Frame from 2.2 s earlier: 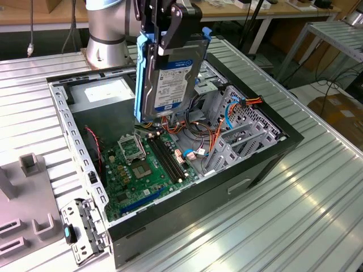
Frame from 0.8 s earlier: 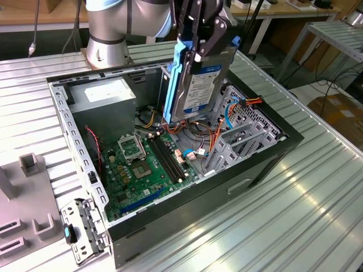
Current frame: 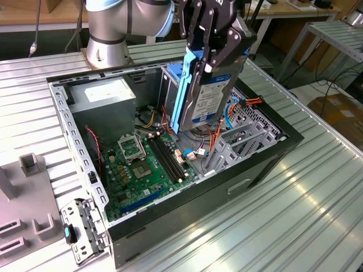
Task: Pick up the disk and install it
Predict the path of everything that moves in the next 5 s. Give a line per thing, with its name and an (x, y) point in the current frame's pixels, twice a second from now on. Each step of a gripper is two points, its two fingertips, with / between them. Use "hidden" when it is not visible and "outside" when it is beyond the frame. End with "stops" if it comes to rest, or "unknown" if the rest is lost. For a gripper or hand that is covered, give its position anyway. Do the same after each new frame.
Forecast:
hard disk in blue caddy: (209, 90) (213, 96) (222, 100) (235, 102) (243, 101) (249, 101) (252, 100) (255, 100) (253, 102) (253, 104) (252, 105)
gripper: (194, 72)/(204, 82) (200, 78)/(210, 88) (214, 84)/(225, 94) (228, 83)/(239, 93) (238, 83)/(249, 92) (244, 82)/(255, 91) (248, 81)/(259, 90) (249, 82)/(260, 91) (248, 84)/(259, 93) (248, 86)/(259, 95) (248, 88)/(259, 97)

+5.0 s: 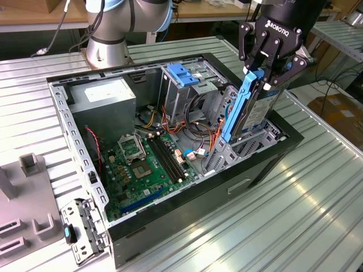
hard disk in blue caddy: (252, 105) (252, 105) (252, 106) (252, 107) (251, 108) (247, 116) (243, 126) (239, 136) (235, 145) stops
gripper: (248, 88)/(259, 97) (248, 88)/(259, 97) (248, 88)/(259, 97) (248, 89)/(259, 98) (247, 90)/(258, 99) (247, 91)/(257, 100) (247, 91)/(257, 100) (245, 90)/(259, 101) (243, 94)/(256, 105) (245, 102)/(251, 107) (250, 107)/(251, 107)

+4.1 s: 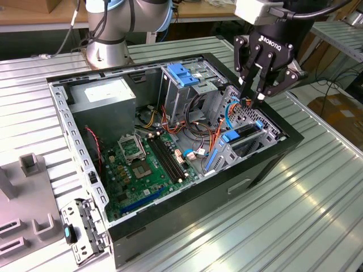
gripper: (243, 95)/(256, 106) (246, 103)/(250, 107) (251, 107)/(252, 108) (251, 109)/(252, 110) (251, 109)/(252, 110) (251, 109)/(252, 110) (251, 109)/(252, 110) (253, 109)/(254, 109) (261, 106)/(262, 106) (267, 103)/(268, 104) (269, 99)/(270, 100)

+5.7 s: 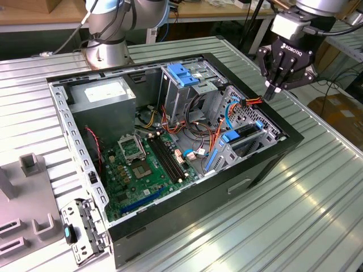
gripper: (269, 96)/(269, 96) (267, 95)/(268, 96) (267, 96)/(268, 96) (267, 97)/(267, 97) (266, 97)/(268, 98) (264, 96)/(271, 99) (264, 95)/(271, 98) (263, 96)/(271, 98) (263, 96)/(270, 98) (261, 96)/(271, 98) (259, 97)/(269, 98)

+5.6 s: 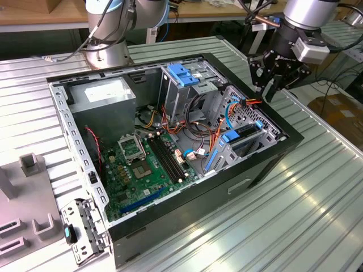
gripper: (258, 97)/(268, 98) (262, 97)/(264, 97) (262, 96)/(264, 96) (259, 97)/(262, 97) (258, 99)/(260, 99) (258, 99)/(260, 100) (258, 100)/(260, 100) stops

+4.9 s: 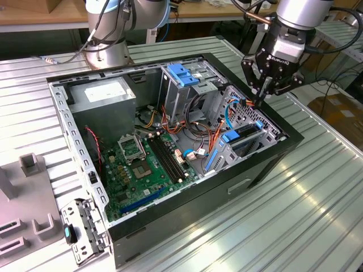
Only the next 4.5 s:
gripper: (256, 101)/(259, 102) (256, 101)/(259, 103) (256, 102)/(258, 103) (255, 102)/(258, 104) (254, 103)/(256, 104) (254, 103)/(256, 105) (252, 104)/(254, 106) (251, 105)/(253, 106) stops

